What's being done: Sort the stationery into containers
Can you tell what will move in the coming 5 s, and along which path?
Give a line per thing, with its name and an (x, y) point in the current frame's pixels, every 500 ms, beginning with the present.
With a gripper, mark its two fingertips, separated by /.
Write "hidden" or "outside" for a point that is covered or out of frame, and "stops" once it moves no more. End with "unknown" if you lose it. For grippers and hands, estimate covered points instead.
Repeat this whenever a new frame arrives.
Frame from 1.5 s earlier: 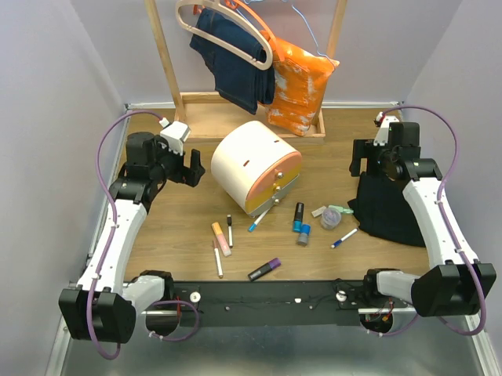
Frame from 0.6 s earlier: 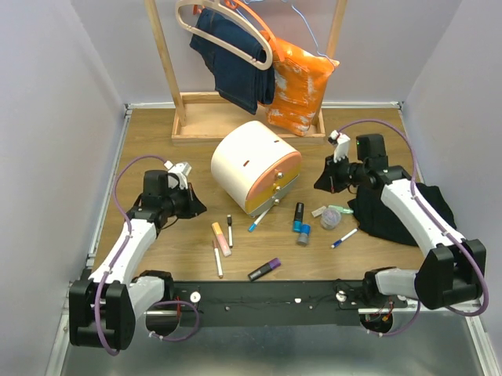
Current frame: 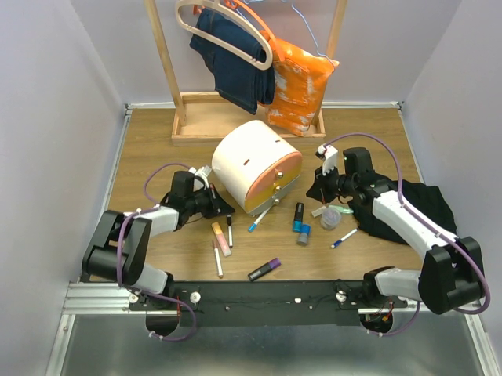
cream rounded drawer organizer: (256, 167) (263, 162) (270, 156) (275, 154) stops
grey drawer: (267, 190) (273, 186) (278, 182) (281, 179) (281, 179) (281, 179) (281, 179) (281, 179) (282, 182) (285, 188) (288, 193)
yellow drawer: (267, 180) (273, 175) (279, 170) stops
robot's left gripper: (234, 209)/(234, 209) (248, 190)/(248, 190) (253, 194)/(253, 194) (256, 203)/(256, 203) (236, 203)/(246, 198) (232, 203)/(242, 198) (229, 205)/(239, 200) (226, 206)/(236, 200) stops
robot's right gripper: (307, 194)/(307, 194) (309, 191)/(309, 191) (314, 197)/(314, 197) (306, 199)/(312, 206) (300, 189)/(303, 199) (296, 188)/(297, 196) (290, 187)/(292, 193) (287, 187)/(289, 192) (289, 192)/(290, 195) (292, 200)/(293, 203) (297, 209)/(299, 212)

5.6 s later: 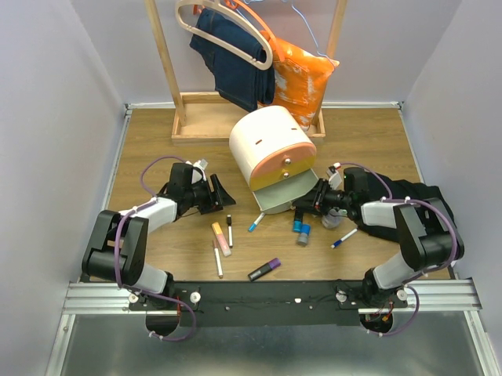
clear round paper clip tub: (332, 218) (332, 218) (332, 218) (332, 218) (332, 218) (332, 218) (332, 218) (330, 221) (325, 232) stops
robot's left gripper: (222, 206)/(234, 201) (220, 203)/(234, 198) (209, 195)/(225, 195) (205, 192)/(223, 196) (207, 189)/(224, 197) (209, 184)/(225, 191) (209, 185)/(225, 192) (208, 185)/(224, 191) (209, 188)/(225, 194) stops
robot's right gripper: (293, 204)/(296, 207) (298, 194)/(305, 197) (312, 189)/(323, 186) (320, 215)/(322, 198) (325, 222)/(326, 204) (323, 205)/(329, 192) (337, 198)/(341, 191) (333, 211)/(336, 204) (331, 221)/(334, 215) (332, 217)/(335, 210) (334, 212)/(342, 197)

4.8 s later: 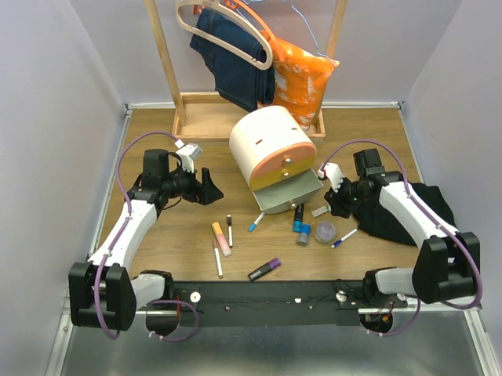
small mint green stationery item: hidden hidden hidden (337, 201) (335, 178) (308, 181) (296, 193) (279, 195) stops
robot's left gripper: (206, 188)/(223, 194) (205, 191)/(221, 197) (201, 187)/(217, 193) (201, 188)/(217, 193) (203, 187)/(219, 191) (202, 186)/(218, 191) (198, 187)/(215, 191) (199, 187)/(215, 191) (198, 191)/(215, 195) (191, 191)/(208, 194) (190, 191)/(207, 194)
robot's right gripper: (332, 213)/(337, 202) (337, 211)/(343, 196) (336, 213)/(338, 199) (337, 210)/(338, 203) (339, 180)/(341, 173) (308, 184)/(307, 177) (300, 189)/(299, 177) (313, 194)/(312, 181) (329, 212)/(327, 203) (324, 214)/(321, 205) (324, 221)/(321, 212)

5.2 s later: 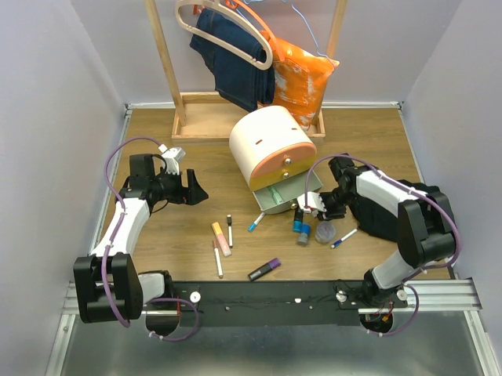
grey drawer: (286, 190) (286, 190) (286, 190) (286, 190) (286, 190) (286, 190) (286, 190) (286, 189) (284, 186) (278, 179) (274, 176)
small beige eraser: (318, 211) hidden hidden hidden (318, 211) hidden hidden (299, 192) hidden hidden hidden
robot's right gripper: (324, 220)/(321, 212) (324, 221)/(321, 211) (317, 211)/(315, 199) (318, 215)/(316, 208) (322, 204)/(322, 201) (307, 185)/(306, 181) (306, 188)/(304, 176) (304, 201)/(304, 201) (297, 198)/(297, 198) (288, 184)/(288, 184) (282, 182)/(282, 182)

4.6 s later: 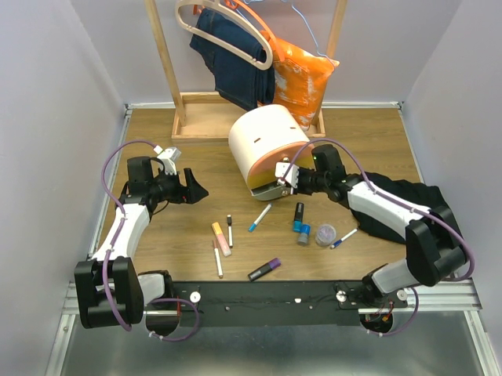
robot's left gripper: (190, 190)/(207, 192) (190, 192)/(207, 193) (190, 193)/(207, 195) (190, 194)/(207, 195) (190, 194)/(207, 195) (191, 195)/(207, 195) (197, 177)/(213, 176) (197, 178)/(213, 177) (195, 118)/(204, 117) (229, 125)/(229, 125) (230, 141)/(230, 141)
robot's right gripper: (287, 183)/(287, 183) (283, 182)/(283, 182) (285, 193)/(285, 193) (285, 182)/(285, 182) (284, 180)/(287, 176) (296, 182)/(304, 180) (302, 169)/(306, 176) (298, 163)/(301, 170) (314, 168)/(320, 173) (321, 169)/(326, 174) (330, 165)/(334, 173)

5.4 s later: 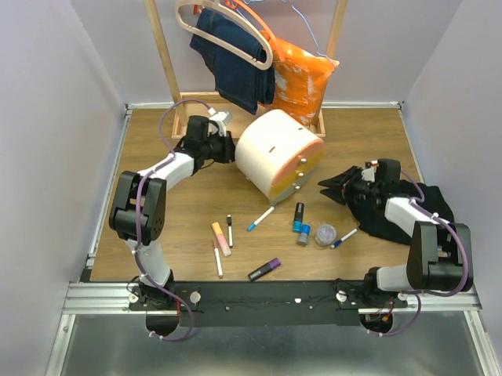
cream rounded drawer organizer: (279, 156) (284, 161) (288, 165) stops
yellow drawer: (289, 168) hidden hidden hidden hidden hidden hidden hidden (321, 174) stops
robot's left gripper: (239, 155)/(241, 156) (221, 170)/(237, 174) (213, 174)/(230, 177) (213, 176)/(230, 179) (215, 178)/(231, 181) (216, 177)/(232, 180) (216, 178)/(232, 180) (216, 179)/(232, 182) (214, 179)/(230, 182) (241, 201)/(241, 201) (265, 201)/(265, 201)
robot's right gripper: (319, 183)/(321, 190) (319, 176)/(319, 181) (318, 174)/(319, 178) (318, 176)/(320, 181) (319, 172)/(320, 177) (319, 172)/(320, 176) (329, 175)/(329, 178) (343, 182)/(344, 184) (348, 181)/(351, 186) (361, 172)/(370, 173) (363, 175)/(374, 174)

